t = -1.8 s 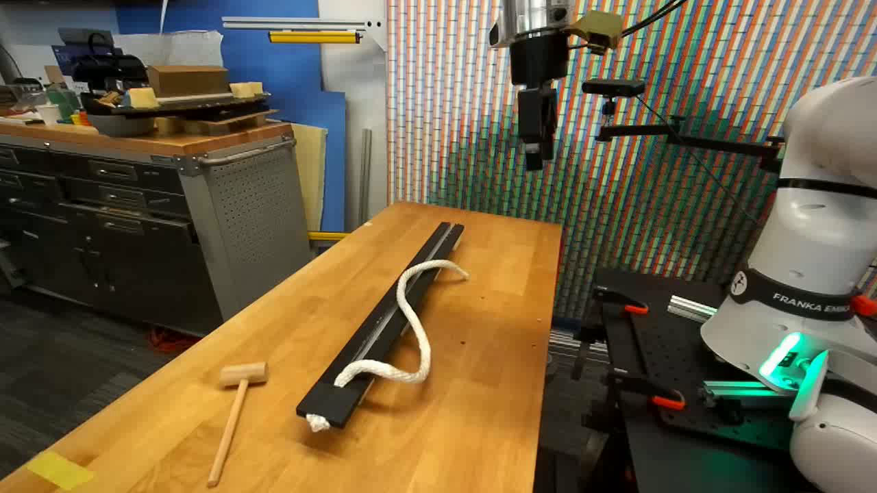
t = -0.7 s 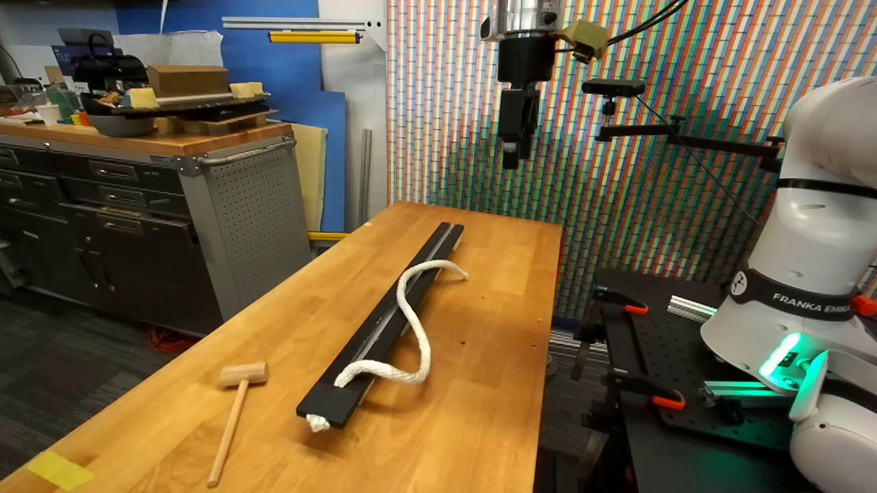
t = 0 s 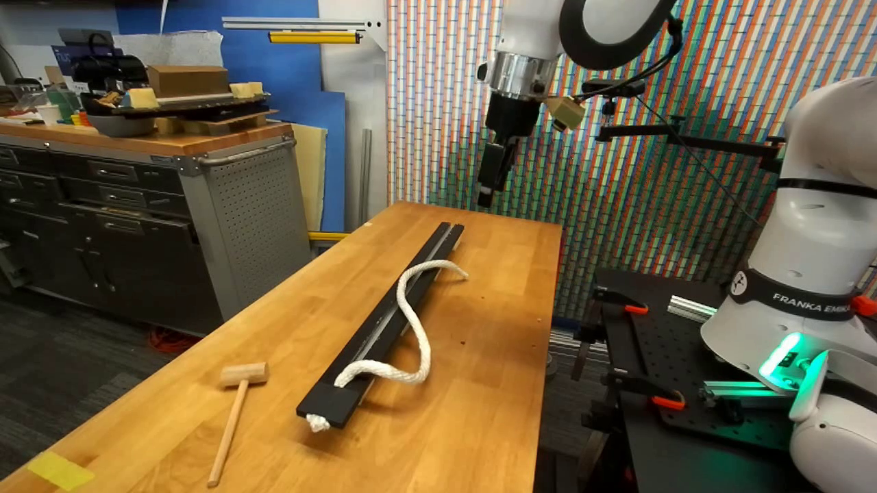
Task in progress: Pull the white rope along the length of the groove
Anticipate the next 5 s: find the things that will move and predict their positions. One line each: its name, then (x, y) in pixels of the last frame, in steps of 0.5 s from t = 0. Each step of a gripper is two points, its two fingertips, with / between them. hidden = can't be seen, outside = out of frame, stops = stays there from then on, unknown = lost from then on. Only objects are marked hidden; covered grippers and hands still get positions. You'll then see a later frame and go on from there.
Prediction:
gripper: (496, 190)/(484, 205) (498, 212)/(486, 228) (497, 212)/(485, 228) (496, 236)/(483, 253) (478, 252)/(461, 267) (481, 263)/(465, 280) (481, 265)/(470, 287) (469, 261)/(457, 284) (462, 267)/(456, 279) (455, 270)/(451, 276) (459, 275)/(457, 278)

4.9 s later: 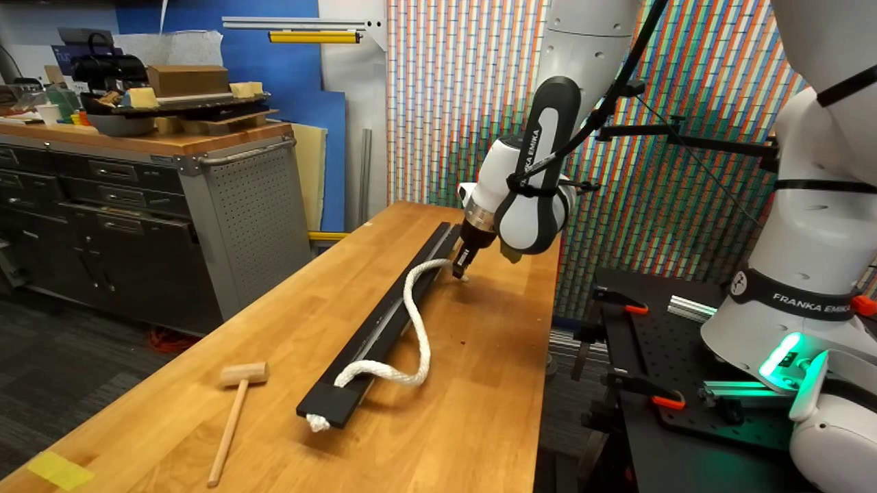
white rope: (407, 333) (410, 331) (412, 324) (410, 307) (405, 304) (404, 308) (403, 310) (398, 308) (393, 306) stops
gripper: (457, 274)/(456, 277) (474, 275)/(473, 277) (478, 250)/(477, 252) (469, 219)/(468, 222) (440, 203)/(438, 206) (430, 215)/(428, 218) (427, 216)/(425, 219) (427, 217)/(425, 219) (439, 200)/(438, 203) (447, 188)/(446, 191) (437, 207)/(438, 210)

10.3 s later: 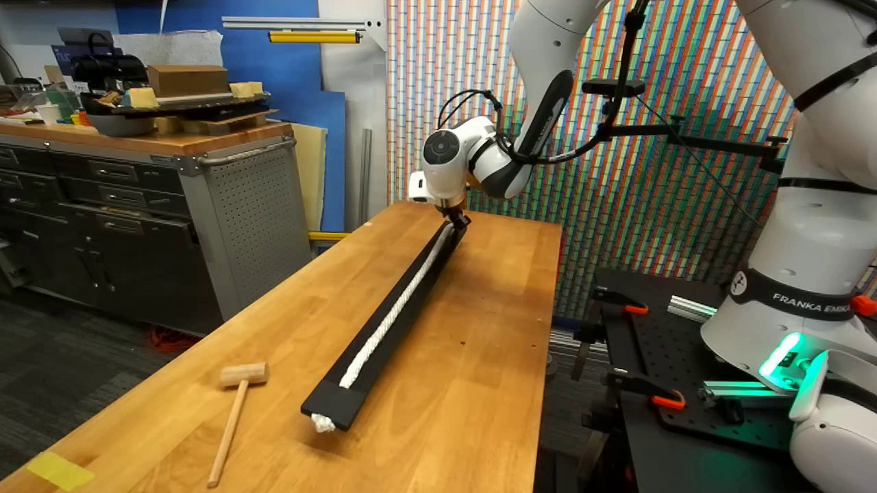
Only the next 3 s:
gripper: (445, 215)/(456, 226) (443, 205)/(462, 226) (441, 200)/(460, 222) (437, 181)/(454, 205) (448, 172)/(457, 198) (454, 174)/(451, 199) (449, 178)/(434, 197)

